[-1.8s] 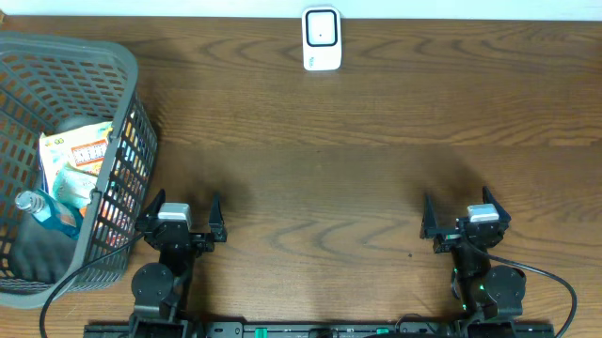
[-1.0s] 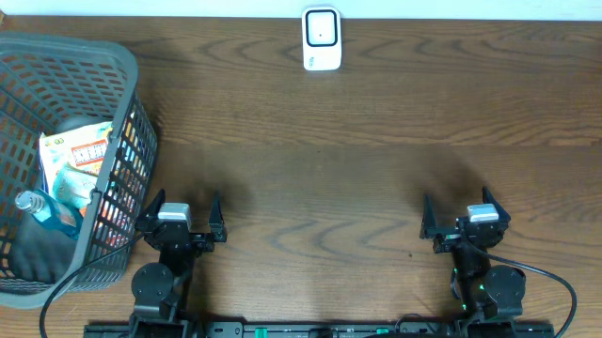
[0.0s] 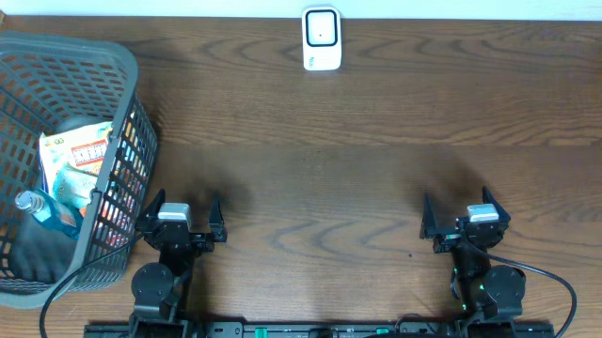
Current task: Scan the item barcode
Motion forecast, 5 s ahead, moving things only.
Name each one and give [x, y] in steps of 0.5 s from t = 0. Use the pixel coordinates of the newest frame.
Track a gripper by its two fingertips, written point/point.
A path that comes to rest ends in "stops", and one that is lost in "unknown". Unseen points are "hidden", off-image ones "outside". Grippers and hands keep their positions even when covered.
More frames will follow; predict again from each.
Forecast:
robot's left gripper: [165, 192]/[215, 194] [165, 192]/[215, 194] [165, 192]/[215, 194] [165, 192]/[215, 194] [192, 195]/[238, 206] [184, 188]/[234, 199] [177, 173]/[231, 186] [188, 165]/[238, 172] [170, 129]/[224, 129] [89, 145]/[153, 122] [17, 188]/[61, 140]

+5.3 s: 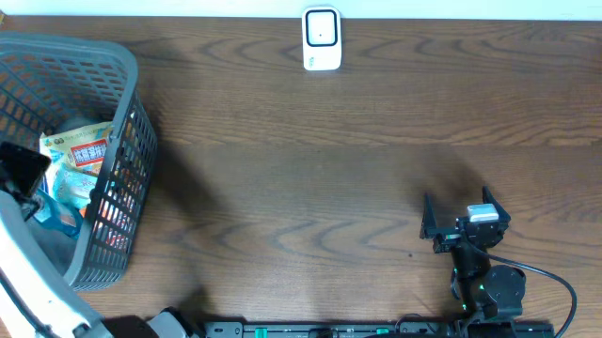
blue mouthwash bottle: [53, 214] [53, 214] [55, 213] [56, 207] [24, 152] [124, 78] [306, 120] [346, 151] [366, 167] [355, 162] [344, 156]
robot's left gripper: outside/[29, 172] [18, 228]/[46, 180] [40, 226]/[60, 195] [46, 216]/[55, 201] [5, 169]/[15, 150] [110, 102]/[121, 91] [294, 121]/[309, 118] [358, 165]/[372, 166] [341, 164]/[364, 167] [328, 155]/[352, 159] [311, 167]/[342, 169]

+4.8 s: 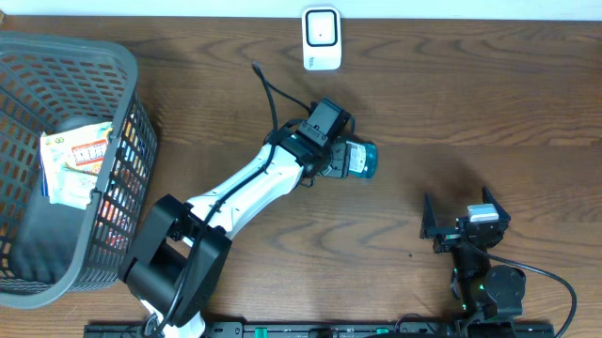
small orange tissue pack: hidden hidden hidden hidden hidden hidden hidden [87, 56] [291, 108] [334, 168] [350, 194]
robot's left gripper: [315, 158]/[344, 162] [302, 178]/[340, 180] [239, 70]/[295, 69] [29, 173]/[60, 121] [99, 224]/[105, 178] [117, 228]/[118, 207] [61, 154]/[61, 134] [124, 76]/[131, 60] [296, 131]/[314, 131] [344, 192]/[359, 199] [345, 200]/[360, 207]

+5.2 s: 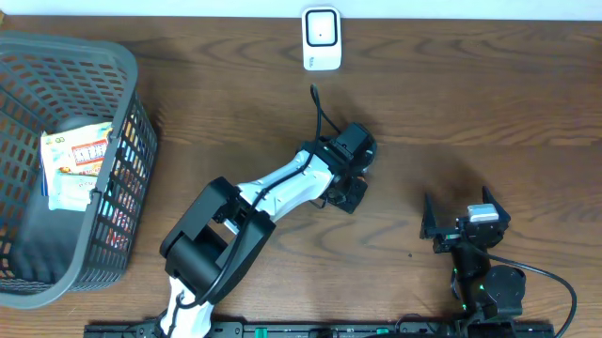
light teal wipes pack: [76, 192] [76, 192] [76, 192] hidden [76, 192] [76, 192] [76, 192] [76, 192] hidden [38, 136] [129, 114]
robot's left gripper: [340, 196]/[356, 204] [321, 194]/[357, 213] [322, 152]/[364, 174] [208, 84]/[264, 91] [10, 166]/[36, 113] [64, 200]/[79, 155] [68, 211]/[85, 170] [73, 226]/[90, 186] [78, 218]/[83, 206] [40, 168]/[42, 152] [142, 117]/[149, 105]

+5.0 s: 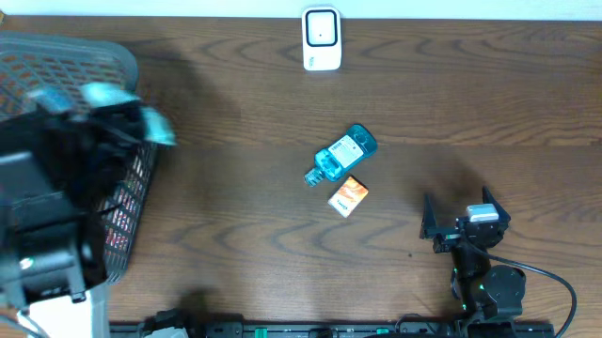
blue mouthwash bottle: [342, 154] [342, 154] [342, 154] [347, 151] [352, 149] [357, 145] stops
light teal wipes pack: [129, 114] [286, 183] [287, 186] [292, 182] [296, 177] [308, 185] stops
yellow snack bag: hidden [81, 157] [81, 157] [81, 157] [81, 157] [81, 157] [81, 157] [81, 157] [81, 156] [75, 144] [50, 109]
robot's left gripper: [142, 117]/[149, 105] [256, 151]/[268, 144] [259, 169]/[290, 163] [269, 181]/[302, 197] [290, 193]/[292, 193] [315, 194]/[330, 200] [236, 101]/[287, 110] [39, 138]/[58, 84] [86, 186]/[83, 145] [97, 162]/[97, 160] [33, 142]/[33, 139]

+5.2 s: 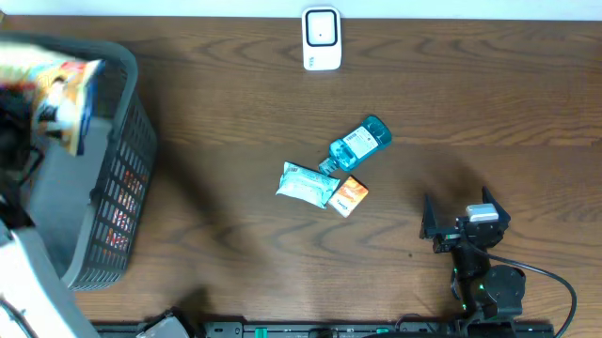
yellow snack bag: [40, 95] [229, 109] [296, 139] [295, 141] stops
red snack packet: [119, 212] hidden [119, 212] [119, 212] hidden [119, 212] [119, 212] [119, 212] [119, 210] [92, 191] [52, 164]
robot's left gripper: [13, 101]/[13, 98] [246, 109]/[249, 108] [291, 142]/[293, 142] [275, 148]/[308, 129] [208, 70]/[268, 65] outside/[28, 73] [45, 200]/[61, 147] [103, 231]/[119, 186] [118, 231]/[130, 188] [123, 201]/[123, 199] [40, 130]/[40, 128]

